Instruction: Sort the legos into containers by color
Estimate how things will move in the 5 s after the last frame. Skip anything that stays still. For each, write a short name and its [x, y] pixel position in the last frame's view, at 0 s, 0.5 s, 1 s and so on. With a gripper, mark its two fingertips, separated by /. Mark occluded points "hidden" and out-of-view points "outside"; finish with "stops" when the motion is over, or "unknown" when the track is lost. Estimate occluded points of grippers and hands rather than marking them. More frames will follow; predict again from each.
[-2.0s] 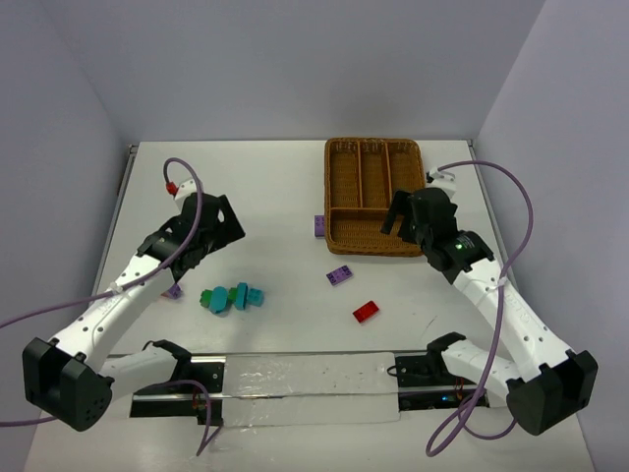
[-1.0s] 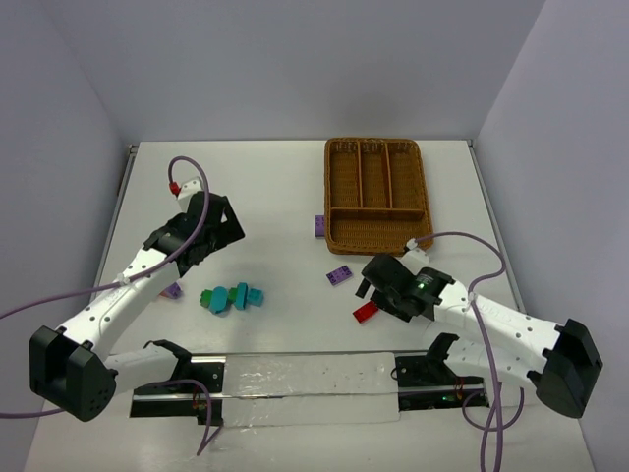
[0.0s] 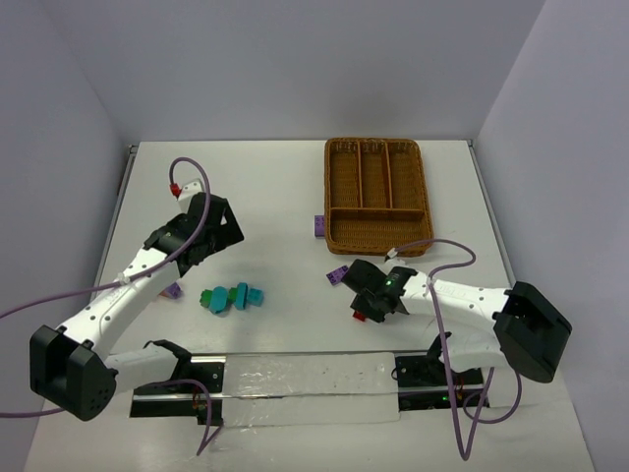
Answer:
red rectangular brick: [366, 312] hidden hidden [375, 183] stops
flat purple brick: [339, 275] [339, 275] [339, 275] [339, 275] [339, 275] hidden [334, 275] hidden hidden [403, 172] [397, 180]
robot's left gripper: [202, 246]/[234, 233] [202, 245]/[234, 233] [197, 243]/[230, 231] [194, 242]/[228, 230] [198, 244]/[231, 233] [198, 245]/[232, 234] [197, 245]/[230, 234] [197, 247]/[230, 237] [195, 242]/[229, 231] [198, 241]/[232, 229] [223, 231]/[255, 221]
robot's right gripper: [358, 308]/[367, 314] [371, 233]/[381, 238] [373, 172]/[383, 176] [369, 171]/[393, 180] [339, 245]/[367, 251] [325, 277]/[351, 285] [322, 265]/[344, 272] [324, 264]/[334, 266] [384, 186]/[393, 192] [403, 163]/[414, 171] [395, 157]/[419, 172]

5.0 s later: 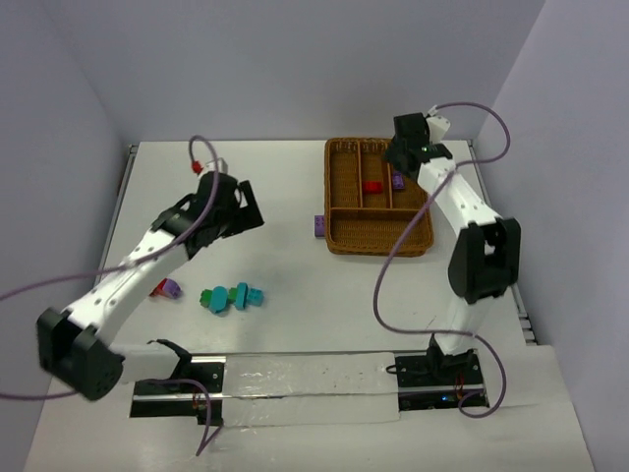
rounded purple brick: [319, 226] [319, 226] [319, 226] [316, 225] [301, 225] [300, 225] [300, 225] [298, 224] [322, 184] [369, 143] [391, 162]
robot's left gripper: [228, 227]/[260, 217] [283, 220]/[311, 215] [294, 226]/[322, 221] [293, 226]/[320, 221] [275, 226]/[303, 222] [277, 223]/[306, 221] [286, 224]/[308, 225] [292, 223]/[302, 224] [310, 184]/[320, 184] [365, 150]/[374, 149] [386, 165]/[393, 162]
robot's right gripper: [393, 160]/[418, 174] [368, 200]/[397, 209] [369, 207]/[398, 216] [369, 210]/[398, 219] [367, 212]/[396, 220] [366, 213]/[395, 221] [365, 215]/[394, 223] [367, 216]/[396, 225] [382, 204]/[412, 214] [419, 203]/[447, 221] [434, 211]/[460, 231]

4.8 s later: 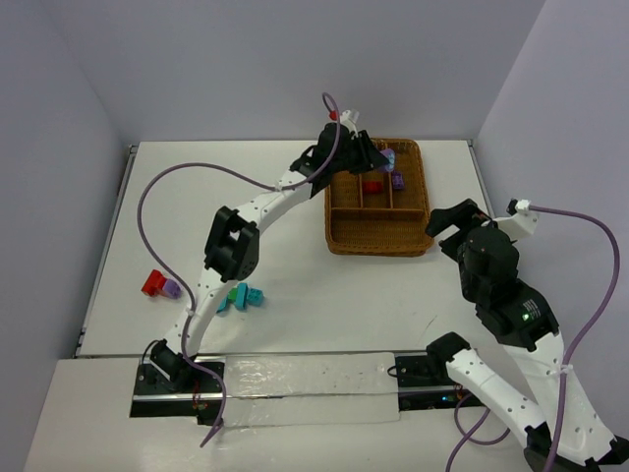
rounded purple brick: [386, 160] [399, 167] [406, 191] [408, 203] [408, 204] [408, 204] [408, 204] [408, 204] hidden [408, 204] [408, 204]
small square teal brick: [255, 296] [255, 296] [255, 296] [255, 296] hidden hidden hidden hidden [321, 235] [315, 250] [308, 243]
small square teal brick: [257, 299] [257, 299] [257, 299] [257, 299] hidden hidden hidden hidden [316, 239] [308, 254] [300, 247]
robot's left gripper: [380, 163]/[387, 161] [396, 170]/[403, 167] [392, 178]/[409, 171] [357, 143]/[382, 139] [186, 219]/[213, 198] [162, 254]/[188, 230] [161, 258]/[187, 235] [161, 257]/[188, 233] [194, 234]/[223, 221] [256, 230]/[275, 242] [279, 247]/[292, 263]
robot's right gripper: [434, 210]/[461, 230] [429, 215]/[455, 235] [426, 216]/[453, 235] [413, 216]/[442, 232] [303, 264]/[333, 255] [251, 308]/[272, 283] [251, 303]/[266, 284] [250, 297]/[258, 288] [303, 223]/[313, 221] [306, 245]/[312, 249] [298, 234]/[301, 241]

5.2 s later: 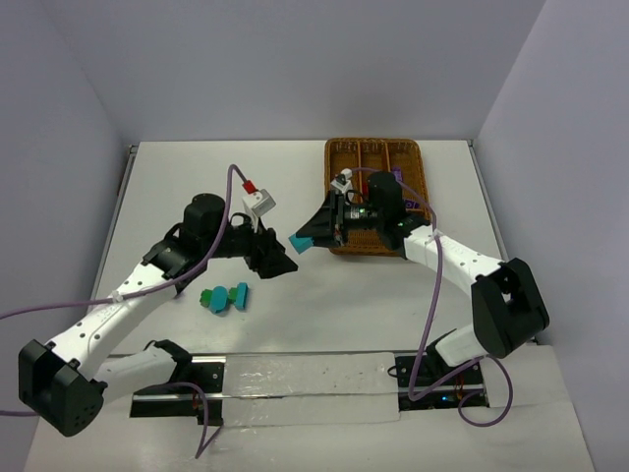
small square teal brick: [305, 241] [305, 242] [305, 244] [303, 247] [301, 249] [323, 238] [360, 215] [352, 188] [349, 197] stops
small square teal brick: [297, 244] [297, 245] [297, 246] [295, 249] [292, 252] [285, 245] [289, 229] hidden hidden [324, 182] hidden
robot's left gripper: [285, 249]/[297, 265] [294, 243]/[305, 257] [295, 244]/[302, 251] [294, 245]/[299, 252] [289, 248]/[295, 255] [282, 248]/[289, 255] [297, 213]/[306, 216] [308, 195]/[318, 195] [308, 191]/[317, 191] [322, 176]/[332, 175] [332, 174]/[342, 173]
robot's right gripper: [296, 235]/[300, 242] [293, 238]/[296, 244] [292, 237]/[296, 245] [292, 238]/[297, 246] [292, 240]/[296, 247] [302, 236]/[308, 243] [365, 215]/[377, 219] [350, 180]/[362, 184] [332, 163]/[356, 170] [387, 160]/[413, 172] [424, 193]/[452, 209]

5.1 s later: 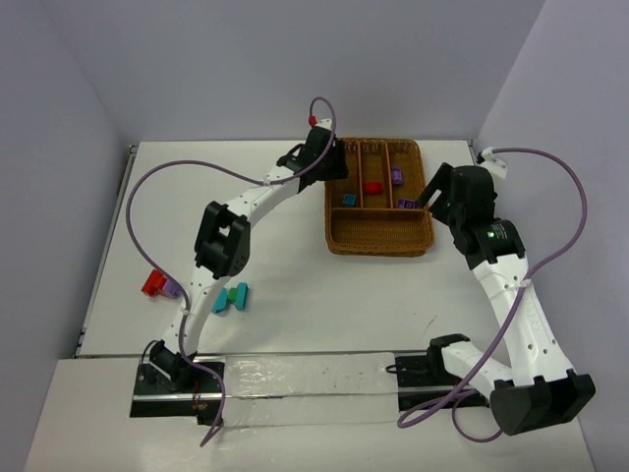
robot's left gripper: [331, 173]/[346, 172] [317, 173]/[340, 171] [173, 207]/[197, 189] [153, 244]/[175, 224] [154, 245]/[176, 225] stops
robot's right gripper: [425, 193]/[453, 210] [418, 199]/[446, 215] [303, 245]/[332, 240] [231, 297]/[256, 283] [234, 303]/[258, 292] [233, 304]/[258, 293] [245, 302]/[270, 290] [233, 298]/[258, 283] [221, 291]/[240, 277] [228, 296]/[244, 283] [229, 292]/[242, 282]

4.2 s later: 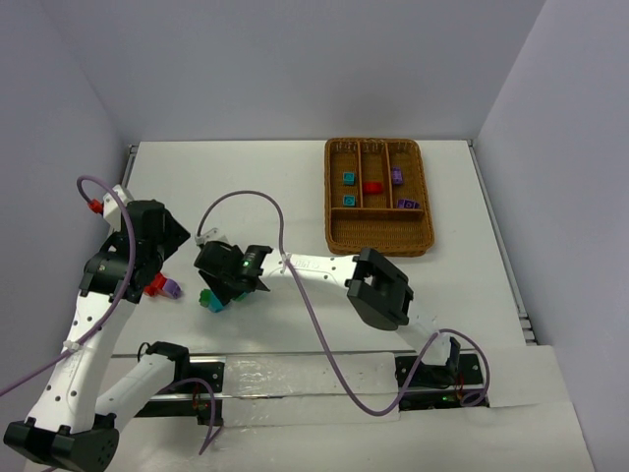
long teal brick: hidden hidden hidden hidden [299, 268] [311, 263] [313, 263] [309, 264] [292, 273] [285, 276] [286, 276]
small green brick: [239, 294] hidden hidden hidden [292, 271] [304, 268] [305, 267] [301, 269] hidden hidden hidden
robot's left gripper: [156, 248]/[178, 229] [155, 248]/[178, 229] [155, 248]/[177, 229] [155, 248]/[177, 229] [183, 234]/[206, 222] [202, 235]/[225, 229] stops
robot's right gripper: [225, 295]/[243, 281] [228, 293]/[243, 282] [230, 293]/[242, 283] [233, 289]/[244, 281] [277, 258]/[277, 258] [278, 264]/[278, 264] [298, 262]/[322, 256] [291, 268]/[314, 261] [265, 284]/[287, 274] [269, 280]/[292, 271] [276, 283]/[295, 276]

